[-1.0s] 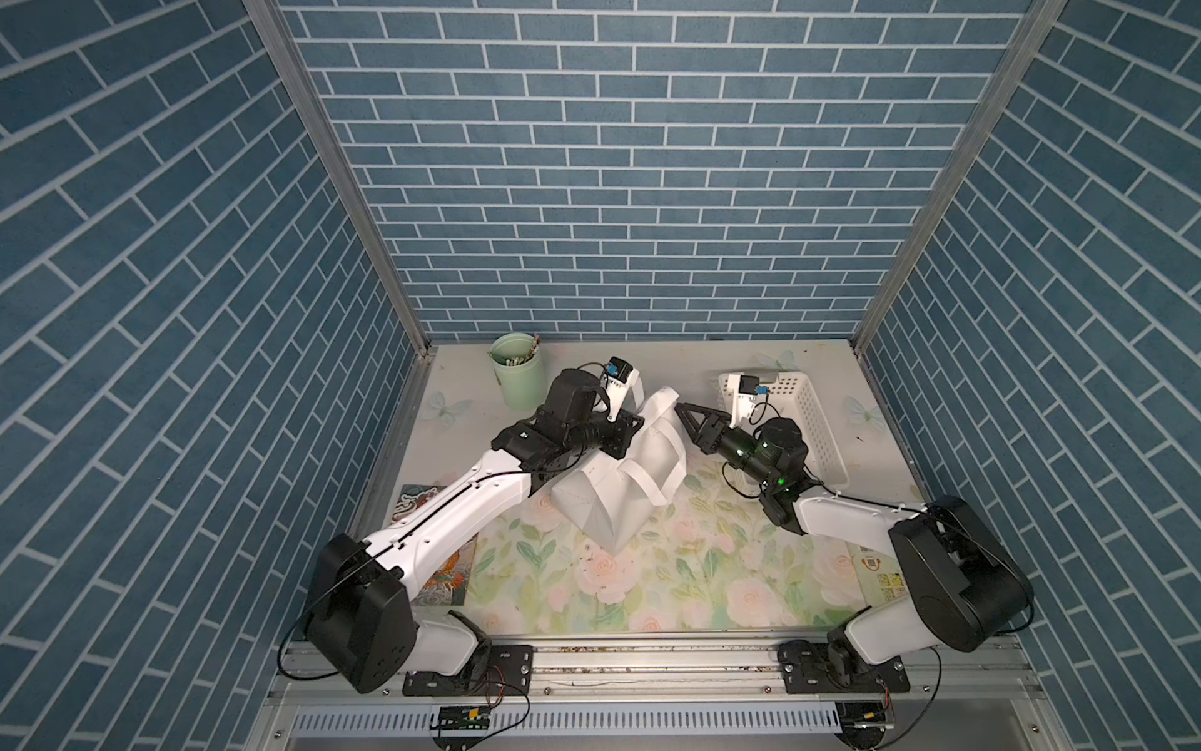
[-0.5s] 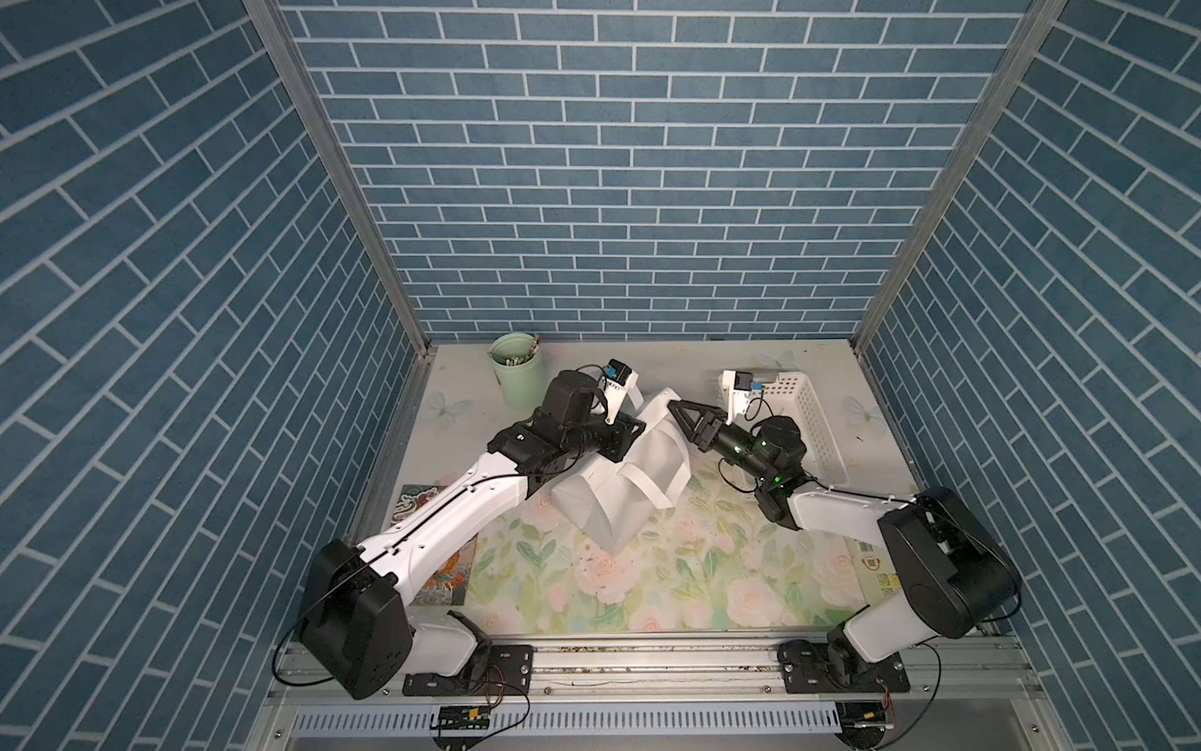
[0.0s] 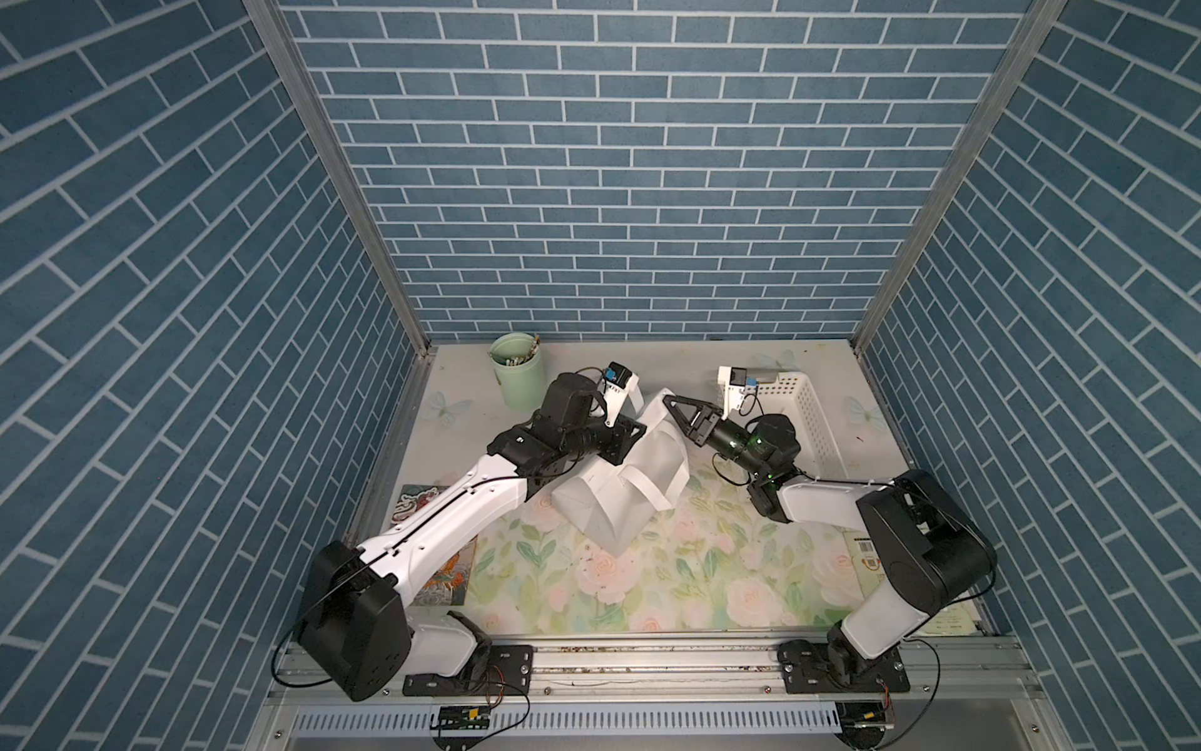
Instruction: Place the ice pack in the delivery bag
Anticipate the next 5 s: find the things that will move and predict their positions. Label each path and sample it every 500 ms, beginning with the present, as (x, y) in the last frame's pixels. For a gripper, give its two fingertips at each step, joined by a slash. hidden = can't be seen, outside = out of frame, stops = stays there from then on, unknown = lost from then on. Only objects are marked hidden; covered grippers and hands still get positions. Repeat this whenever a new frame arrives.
robot's left gripper: (634, 423)/(645, 430) (634, 425)/(645, 431) (631, 425)/(643, 432) (621, 409)/(651, 422) (632, 386)/(663, 396) (645, 382)/(669, 389) (658, 385)/(659, 386) (626, 387)/(662, 397) (622, 408)/(656, 409) (628, 388)/(651, 369) (637, 402)/(660, 370)
robot's right gripper: (664, 399)/(667, 399) (664, 402)/(665, 402) (660, 403)/(663, 404) (686, 416)/(691, 416) (694, 423)/(701, 423) (695, 426)/(703, 426) (697, 427)/(704, 427) (697, 427)/(705, 427) (698, 429)/(706, 429) stops

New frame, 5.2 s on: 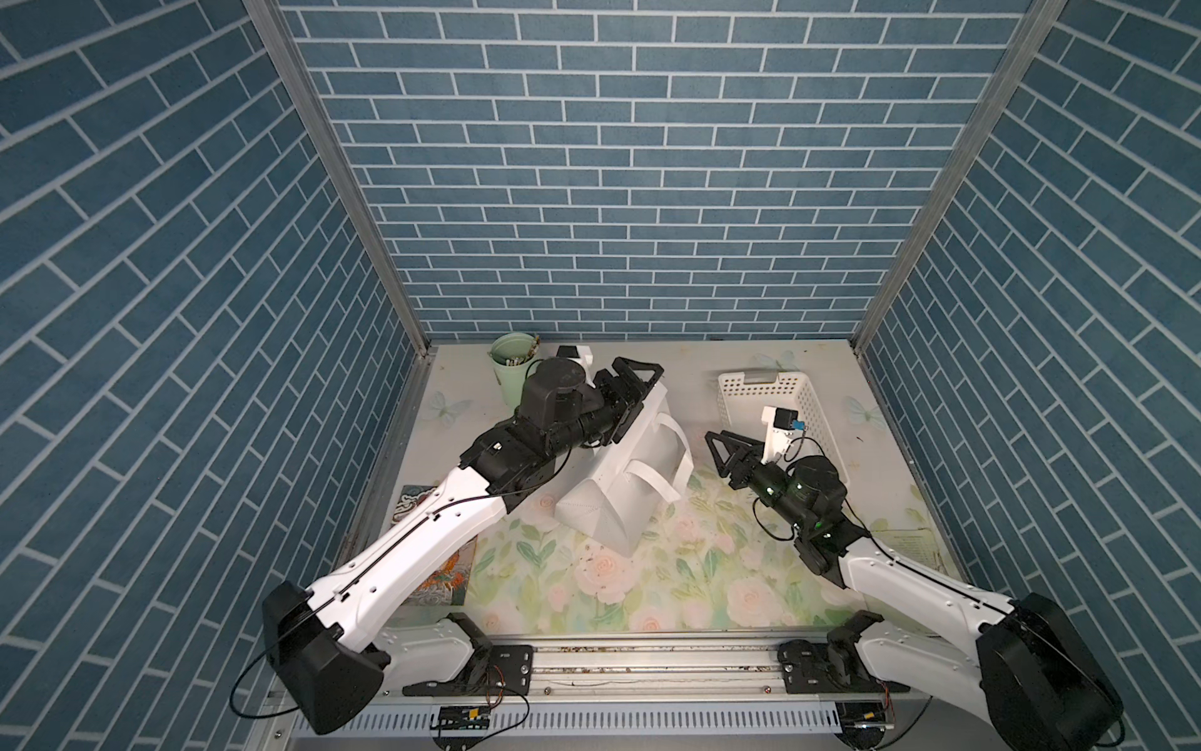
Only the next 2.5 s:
robot's left gripper: (642, 401)/(661, 369) (622, 379)/(650, 361) (491, 413)/(546, 402) (426, 472)/(475, 446) (419, 494)/(466, 468) (424, 465)/(471, 444)
robot's right gripper: (707, 435)/(720, 434) (738, 435)/(757, 434) (784, 434)/(832, 442) (819, 435)/(872, 451) (812, 448)/(864, 460) (809, 445)/(860, 454)

